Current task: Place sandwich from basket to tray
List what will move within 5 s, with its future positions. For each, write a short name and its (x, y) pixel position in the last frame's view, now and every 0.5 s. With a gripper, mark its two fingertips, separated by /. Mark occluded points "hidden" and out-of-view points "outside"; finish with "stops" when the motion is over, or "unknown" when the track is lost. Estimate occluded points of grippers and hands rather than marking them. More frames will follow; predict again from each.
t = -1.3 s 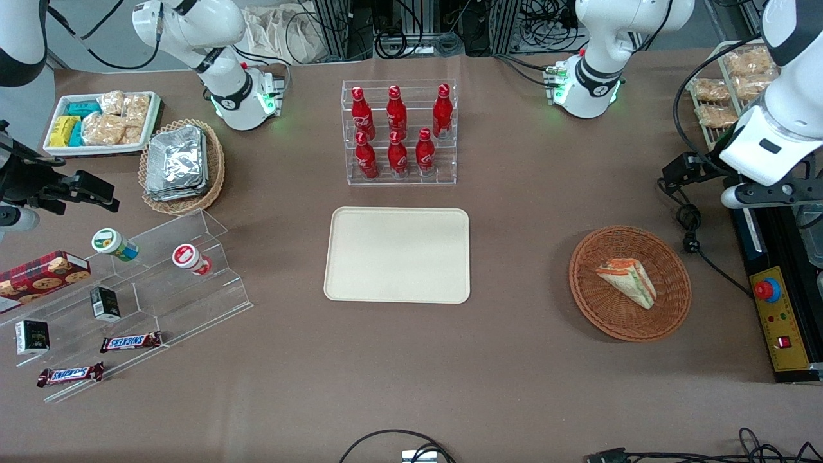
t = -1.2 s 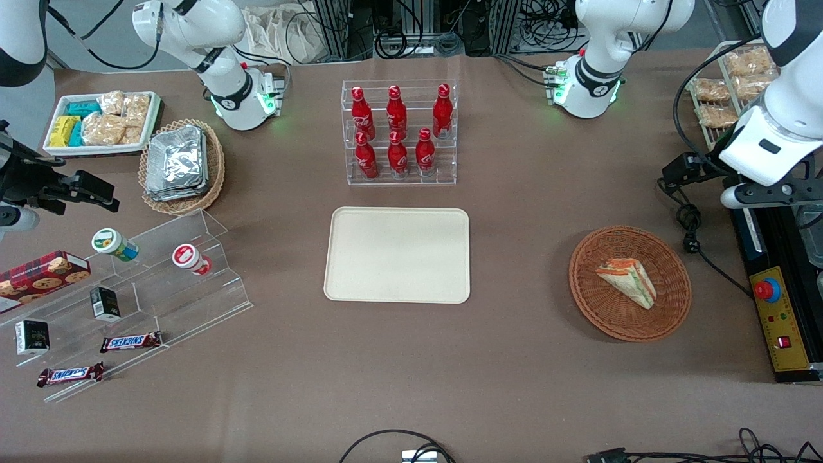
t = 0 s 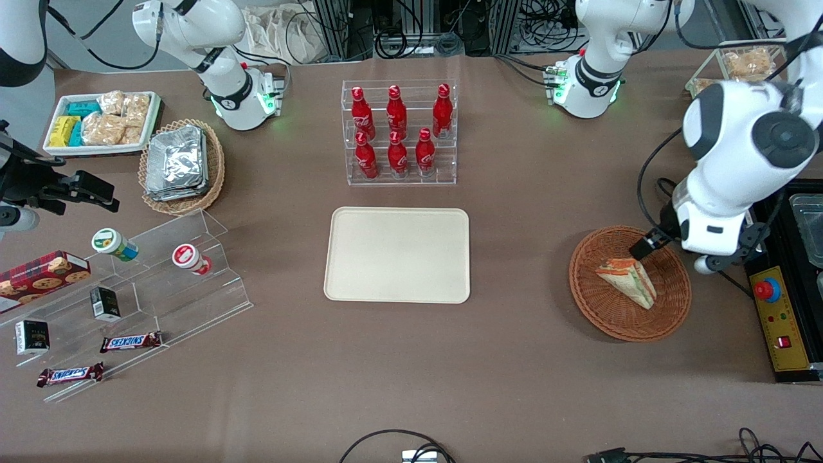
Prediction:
wrapped triangular sandwich: (628, 280) (628, 280) (628, 280) (628, 280) (626, 281) (653, 266) (628, 243) (534, 226) (464, 255) (455, 264) (450, 270)
gripper: (636, 256)/(668, 233) (618, 278)/(644, 254) (622, 281)/(646, 256) (619, 282)/(636, 264) (624, 276)/(629, 271) (650, 258)/(657, 255) (634, 221)/(643, 221) (534, 194)/(542, 195) (462, 224)/(469, 224) (442, 245)/(448, 245) (444, 248)/(450, 248)

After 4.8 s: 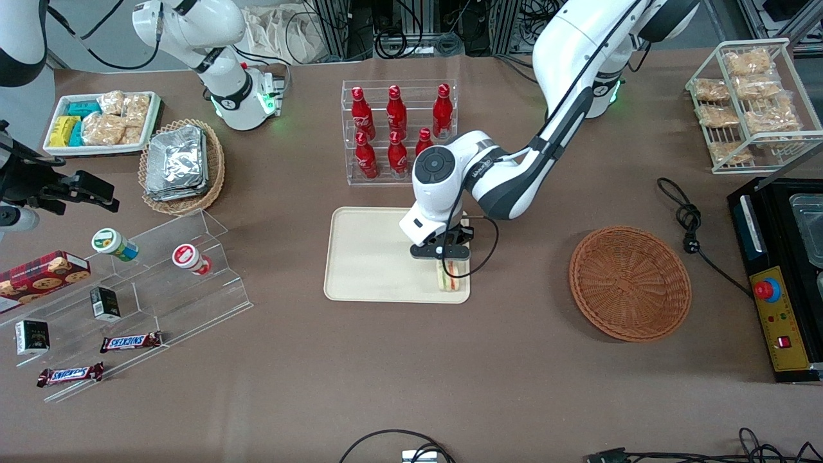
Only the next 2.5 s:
gripper: (444, 248)/(450, 248) (443, 247)/(449, 247) (436, 246)/(456, 247) (428, 249)/(465, 250) (517, 268)/(560, 261) (646, 240)/(695, 235)

